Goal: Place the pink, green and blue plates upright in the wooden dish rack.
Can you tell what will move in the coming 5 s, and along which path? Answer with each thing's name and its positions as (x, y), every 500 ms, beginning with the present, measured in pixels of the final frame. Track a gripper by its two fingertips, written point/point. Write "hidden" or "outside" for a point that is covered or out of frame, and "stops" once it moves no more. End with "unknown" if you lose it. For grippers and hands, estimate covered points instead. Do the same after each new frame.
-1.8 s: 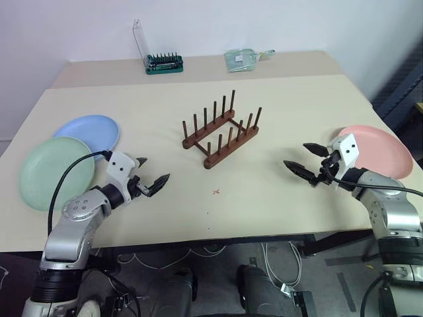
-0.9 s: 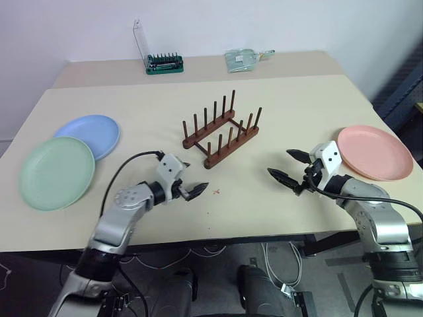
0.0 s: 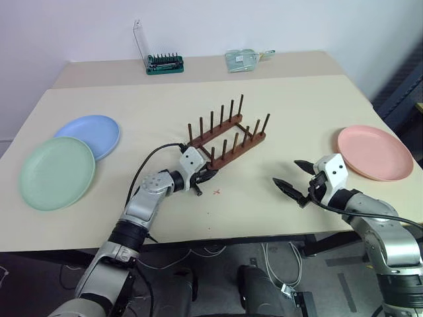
wooden dish rack: (227, 136) (240, 154) (241, 153) (239, 146) (238, 137) stops
pink plate: (375, 153) (375, 153) (375, 153) (375, 153) (375, 153) (375, 153) (380, 152) (314, 73) (289, 61) (280, 72) (270, 83)
left gripper: (209, 162)/(218, 170) (210, 172)/(217, 191) (198, 188)/(200, 192) (209, 176)/(211, 178) (204, 164)/(206, 166) (227, 180)/(228, 182) (232, 184)/(233, 186) (231, 183)/(232, 185) (229, 182)/(230, 184) (227, 180)/(227, 182) (224, 179)/(225, 181)
right gripper: (294, 161)/(272, 178) (292, 173)/(273, 192) (278, 178)/(276, 181) (270, 167)/(269, 169) (274, 159)/(272, 161) (331, 160)/(320, 169) (348, 161)/(344, 166) (303, 87)/(300, 90) (286, 70)/(284, 74) (280, 73)/(278, 76) (274, 75)/(272, 78)

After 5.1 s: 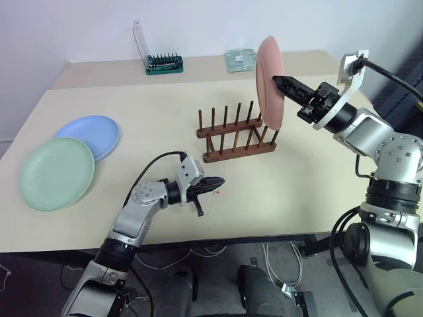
wooden dish rack: (237, 134) (237, 134) (237, 135) (228, 138) (220, 139) (219, 134) stops
pink plate: (270, 83) (269, 85) (276, 88) (278, 80) (285, 61) (276, 65) (259, 79) (256, 93) (254, 108) stops
left gripper: (224, 179)/(225, 181) (224, 180)/(225, 182) (224, 180)/(225, 182) (216, 176)/(217, 179) (204, 171)/(205, 173) (200, 168)/(201, 170) (204, 174)/(205, 176) (206, 175)/(207, 177) (191, 164)/(196, 168) (114, 133)/(133, 144) (23, 177)/(28, 187)
right gripper: (274, 76)/(272, 78) (273, 79)/(272, 82) (280, 79)/(279, 81) (286, 68)/(284, 70) (297, 45)/(295, 48) (286, 50)/(284, 52) (266, 64)/(264, 66) (265, 70)/(263, 72) (270, 60)/(262, 69) (259, 70)/(241, 104) (221, 114)/(211, 145)

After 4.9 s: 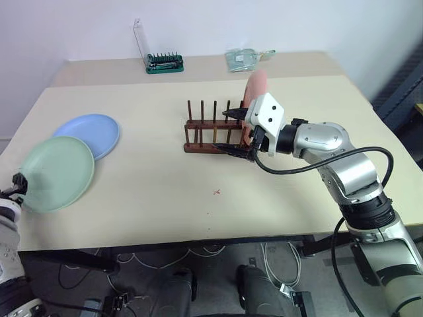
green plate: (57, 174) (57, 173) (84, 151) (135, 95) (170, 66) (179, 66) (191, 56) (211, 56) (225, 83) (227, 97) (222, 105)
left gripper: (20, 173)/(25, 184) (35, 191)/(38, 197) (50, 165)/(53, 169) (93, 96)/(96, 100) (126, 59)/(128, 64) (129, 55)/(141, 53) (106, 88)/(128, 86) (109, 128)/(135, 132) (144, 138)/(169, 145) (140, 136)/(165, 143) (112, 133)/(141, 136)
right gripper: (222, 113)/(211, 145) (218, 117)/(209, 146) (220, 118)/(210, 148) (199, 101)/(194, 137) (184, 88)/(183, 125) (181, 93)/(182, 113) (196, 83)/(189, 89) (214, 69)/(202, 71) (219, 78)/(217, 78) (221, 80)/(216, 84) (221, 49)/(201, 69)

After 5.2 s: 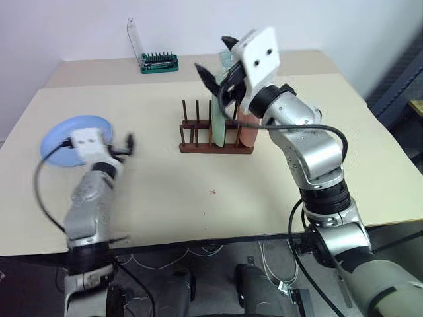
blue plate: (79, 139) (79, 139) (92, 129) (155, 35) (172, 37) (172, 32) (171, 28) (176, 10) (178, 71) (183, 83) (186, 89)
left gripper: (101, 131)/(131, 133) (71, 141)/(75, 156) (69, 148)/(71, 151) (115, 44)/(118, 48) (130, 42)/(133, 46) (80, 22)/(96, 26) (17, 0)/(49, 3) (71, 137)/(100, 139) (106, 145)/(134, 149) (121, 150)/(147, 154) (135, 153)/(159, 161)
right gripper: (221, 37)/(195, 63) (202, 55)/(180, 85) (204, 63)/(183, 92) (172, 74)/(169, 116) (175, 61)/(174, 100) (173, 64)/(173, 88) (171, 73)/(172, 80) (166, 32)/(156, 37) (169, 67)/(167, 69) (175, 69)/(173, 71) (191, 81)/(189, 83)

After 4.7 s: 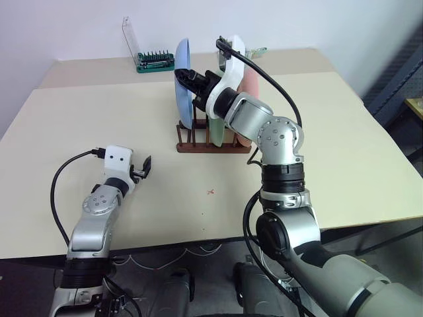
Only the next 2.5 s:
green plate: (220, 107) (226, 108) (232, 108) (237, 109) (230, 108) (225, 108)
blue plate: (184, 84) (187, 92) (190, 100) (192, 106) stops
left gripper: (124, 151)/(151, 156) (142, 155)/(165, 164) (160, 160)/(180, 172) (176, 165)/(194, 179) stops
right gripper: (176, 69)/(174, 71) (201, 89)/(199, 92) (225, 109)/(224, 113) (243, 129)/(242, 133) (239, 131)/(238, 134) (243, 141)/(242, 144)

